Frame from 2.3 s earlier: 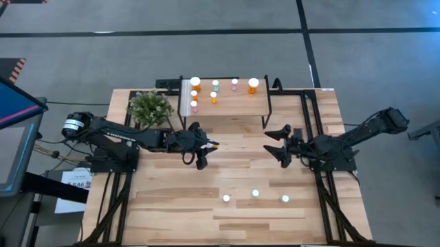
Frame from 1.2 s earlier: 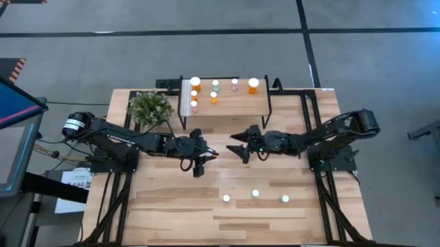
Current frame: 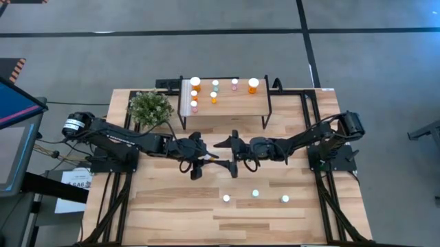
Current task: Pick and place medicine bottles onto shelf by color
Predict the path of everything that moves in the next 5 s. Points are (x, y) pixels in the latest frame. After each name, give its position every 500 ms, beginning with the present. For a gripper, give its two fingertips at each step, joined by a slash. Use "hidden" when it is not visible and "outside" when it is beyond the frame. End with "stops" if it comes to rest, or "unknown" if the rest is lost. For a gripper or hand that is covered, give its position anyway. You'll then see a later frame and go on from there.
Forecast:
small orange medicine bottle: (209, 158) (209, 158) (207, 161) (206, 163) (206, 162) (205, 162) (206, 159) (212, 142) (221, 117) (228, 97) (228, 95)
robot's left gripper: (213, 156)/(213, 161) (214, 156)/(214, 160) (210, 159)/(210, 164) (209, 161)/(210, 165) (210, 161)/(210, 165) (210, 161)/(210, 165) (208, 158)/(209, 166) (199, 147)/(201, 158) (195, 147)/(196, 158) stops
robot's right gripper: (212, 161)/(213, 147) (208, 163)/(209, 149) (204, 166)/(205, 152) (204, 166)/(205, 153) (205, 165)/(205, 157) (205, 164)/(205, 158) (205, 162)/(205, 156) (210, 149)/(210, 143) (220, 116)/(222, 111) (225, 96)/(228, 92) (225, 96)/(228, 92)

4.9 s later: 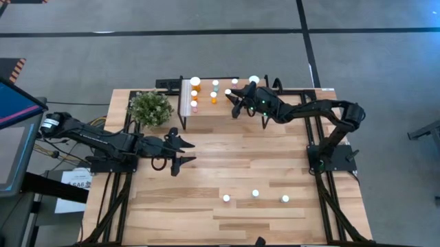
robot's left gripper: (195, 147)/(196, 158) (195, 147)/(196, 158) (195, 148)/(196, 158) (195, 147)/(196, 158) (196, 147)/(197, 158) (202, 145)/(202, 156) (211, 141)/(211, 152) stops
robot's right gripper: (225, 96)/(228, 92) (224, 99)/(227, 94) (229, 98)/(233, 92) (235, 125)/(237, 117) (246, 167)/(246, 159) (251, 186)/(251, 178) (256, 190)/(257, 182) (256, 192)/(257, 184) (254, 196)/(256, 188) (255, 196)/(257, 188) (254, 190)/(253, 181)

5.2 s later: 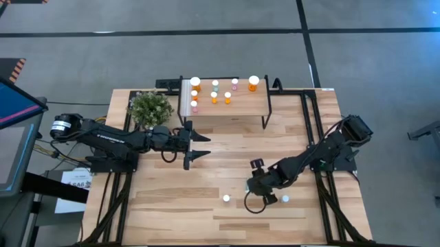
small green medicine bottle: (249, 189) (248, 189) (247, 189) (245, 187) (245, 186) (245, 186) (246, 185) (246, 185) (243, 180) (238, 146) (238, 113)
robot's right gripper: (254, 189)/(252, 181) (251, 189)/(246, 182) (252, 187)/(246, 181) (249, 187)/(244, 181) (248, 186)/(246, 182) (249, 185)/(246, 180) (251, 185)/(248, 179) (250, 185)/(248, 180) (244, 183)/(243, 179) (238, 153)/(239, 148) (238, 110)/(240, 106)

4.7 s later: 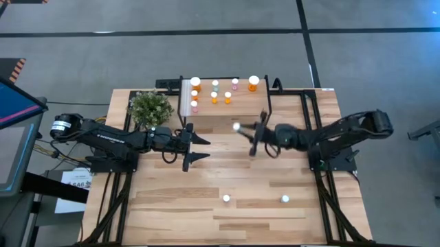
small green medicine bottle: (237, 128) (239, 103) (235, 99) (237, 98) stops
robot's right gripper: (236, 132)/(238, 127) (237, 106)/(239, 102) (233, 102)/(236, 98) (235, 99)/(238, 96) (235, 100)/(239, 95) (236, 99)/(240, 94) (237, 96)/(242, 90) (241, 102)/(246, 94) (253, 151)/(253, 142) (261, 170)/(260, 160) (249, 174)/(248, 165)

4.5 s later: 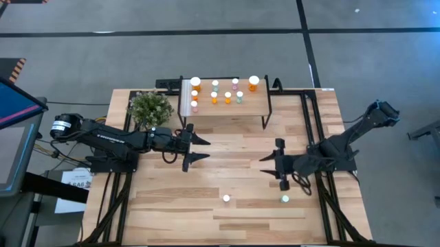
robot's left gripper: (211, 145)/(210, 155) (210, 138)/(211, 148) (209, 134)/(211, 144) (210, 138)/(211, 148) (210, 140)/(210, 151) stops
robot's right gripper: (261, 170)/(260, 160) (249, 174)/(248, 165) (257, 181)/(255, 172) (271, 183)/(270, 174) (281, 197)/(282, 189) (289, 203)/(291, 195) (287, 201)/(289, 194) (285, 202)/(287, 194) stops

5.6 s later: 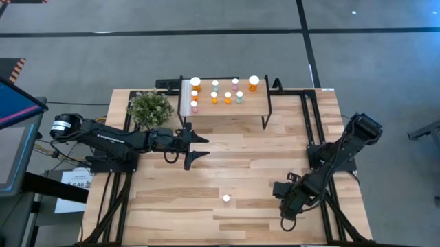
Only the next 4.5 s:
small green medicine bottle: hidden hidden hidden (263, 150) (257, 109) (255, 99) stops
robot's left gripper: (209, 142)/(210, 153) (209, 142)/(210, 153) (209, 143)/(210, 153) (201, 138)/(201, 149) (192, 134)/(193, 144) (192, 134)/(192, 145) (192, 134)/(192, 145) (192, 136)/(192, 146) (192, 137)/(192, 147) (203, 151)/(202, 162)
robot's right gripper: (283, 204)/(284, 196) (283, 204)/(284, 198) (275, 196)/(276, 190) (257, 152)/(258, 146) (256, 111)/(257, 106) (254, 103)/(255, 98) (251, 101)/(253, 95) (257, 101)/(260, 94) (260, 120)/(261, 112) (251, 154)/(251, 145)

